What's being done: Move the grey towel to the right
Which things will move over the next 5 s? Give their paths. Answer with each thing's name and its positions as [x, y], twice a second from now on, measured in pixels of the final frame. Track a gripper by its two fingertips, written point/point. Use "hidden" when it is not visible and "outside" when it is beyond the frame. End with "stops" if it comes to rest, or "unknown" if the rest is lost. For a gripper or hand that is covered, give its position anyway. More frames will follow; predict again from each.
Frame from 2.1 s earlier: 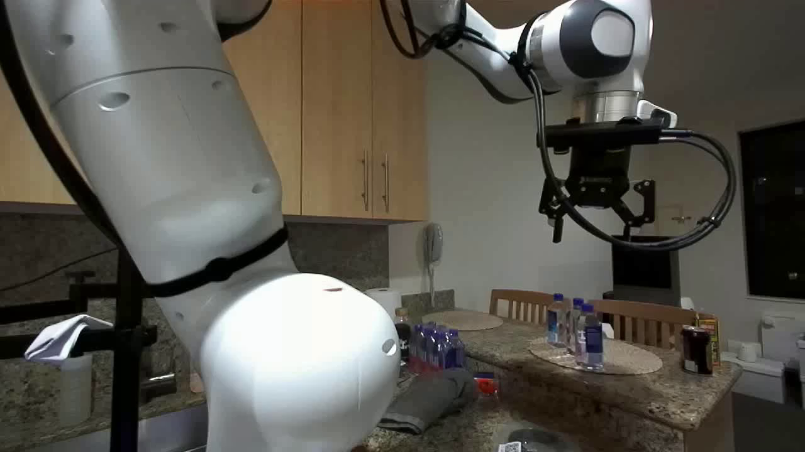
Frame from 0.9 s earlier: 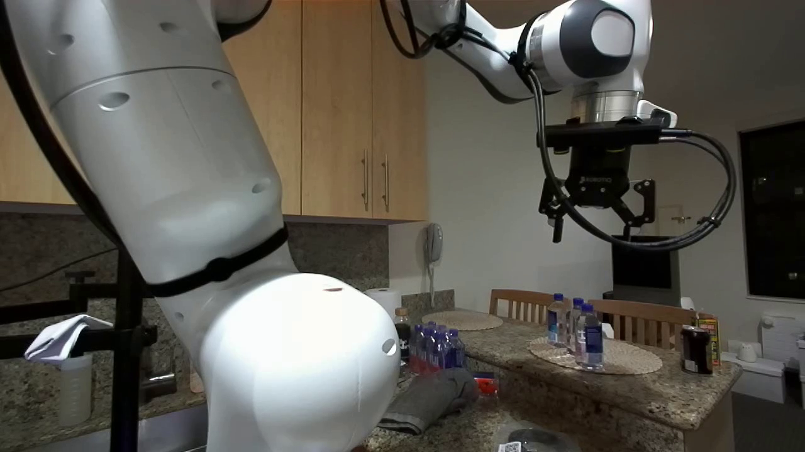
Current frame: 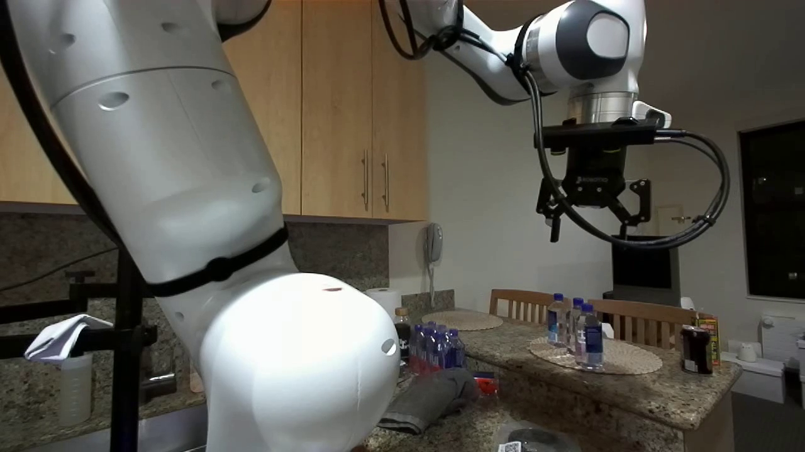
gripper: [619, 250]/[558, 243] [586, 257]/[531, 252] [524, 275]/[481, 271] [467, 290]/[431, 287] [453, 298]/[418, 294] [453, 298]/[418, 294] [441, 305]/[407, 301] [433, 318]/[403, 314] [416, 329]/[387, 325] [414, 341]/[386, 343] [422, 346]/[395, 349]

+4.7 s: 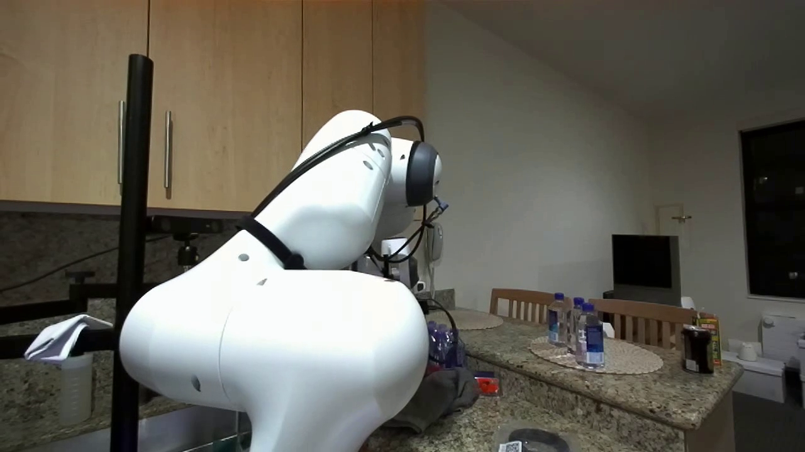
grey towel: [424, 401] [424, 401] [424, 401] [424, 401] [424, 401] [424, 401] [424, 401] [423, 401] [423, 397] [423, 394] [424, 384]
gripper: [419, 347]/[391, 350] [422, 347]/[394, 350] [412, 355]/[385, 359] [418, 367]/[392, 374] [420, 380]/[395, 387] [426, 386]/[400, 393] [422, 393]/[404, 397] [415, 395]/[410, 396] [410, 393]/[407, 393] [410, 370]/[407, 370] [413, 343]/[410, 343]

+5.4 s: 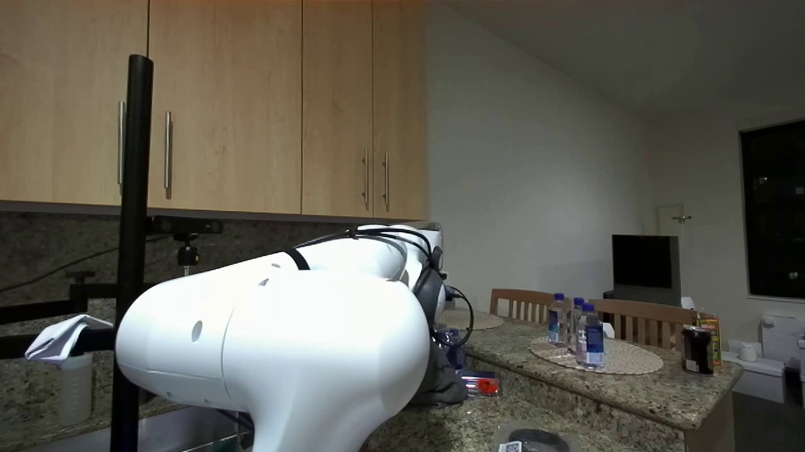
grey towel: [425, 378] [426, 372] [428, 366] [434, 362] [447, 361] [465, 362] [484, 364] [498, 365] [507, 365] stops
gripper: [424, 333]/[421, 333] [434, 324]/[431, 323] [440, 313]/[437, 313] [443, 305]/[440, 305] [450, 303]/[447, 303] [466, 302]/[463, 302] [483, 302]/[480, 301] [498, 305]/[495, 304] [513, 305]/[509, 304] stops

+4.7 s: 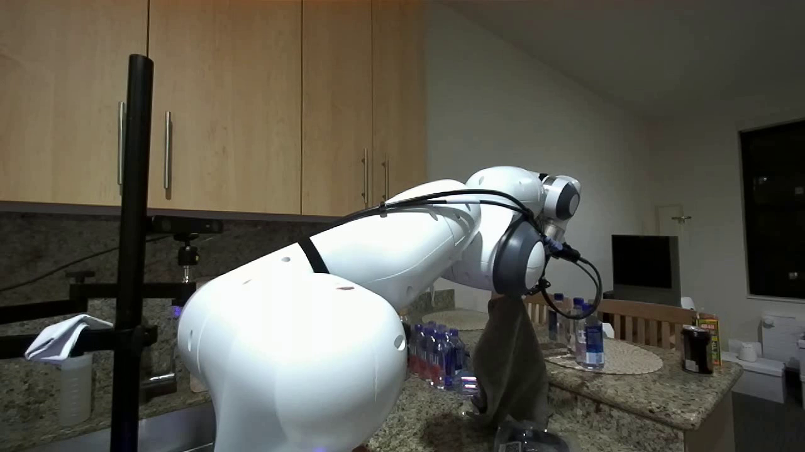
grey towel: [511, 365] [512, 367] [523, 370] [526, 376] [532, 379] [534, 381] [536, 383] [533, 414] [531, 433] stops
gripper: [515, 306]/[511, 304] [516, 307]/[512, 306] [532, 309]/[529, 307] [529, 317]/[525, 314] [539, 324]/[535, 322] [548, 327]/[544, 324] [550, 329]/[546, 327] [578, 337]/[560, 329] [609, 341]/[568, 326] [631, 329]/[583, 317] [656, 288]/[605, 286]

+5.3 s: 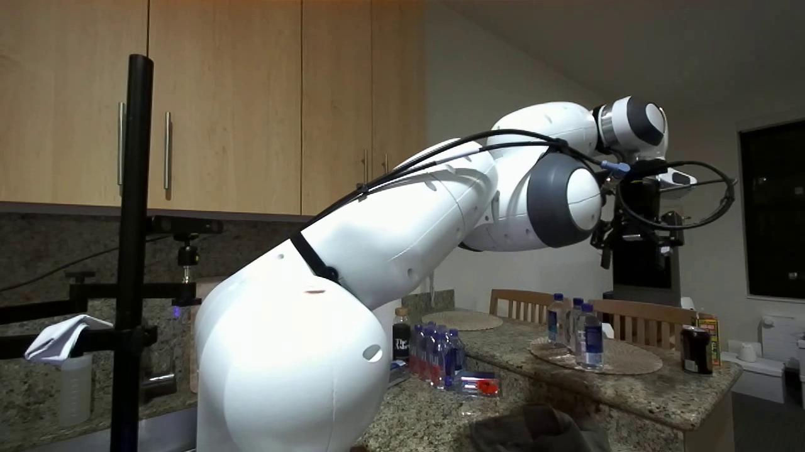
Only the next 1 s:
gripper: [659, 268]/[609, 269] [650, 238]/[604, 241] [632, 218]/[590, 222]

